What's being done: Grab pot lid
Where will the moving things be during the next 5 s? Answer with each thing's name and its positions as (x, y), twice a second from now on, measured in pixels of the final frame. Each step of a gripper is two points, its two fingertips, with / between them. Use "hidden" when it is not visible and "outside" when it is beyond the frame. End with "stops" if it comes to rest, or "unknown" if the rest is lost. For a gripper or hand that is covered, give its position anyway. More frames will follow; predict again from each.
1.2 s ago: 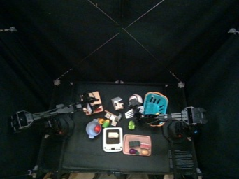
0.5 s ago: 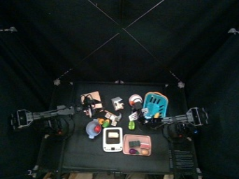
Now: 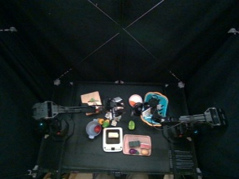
robot's left gripper: (123, 107)/(124, 115) (138, 105)/(139, 113) (139, 105)/(140, 113) (141, 106)/(142, 114) stops
robot's right gripper: (142, 104)/(144, 103) (146, 103)/(148, 102) stops

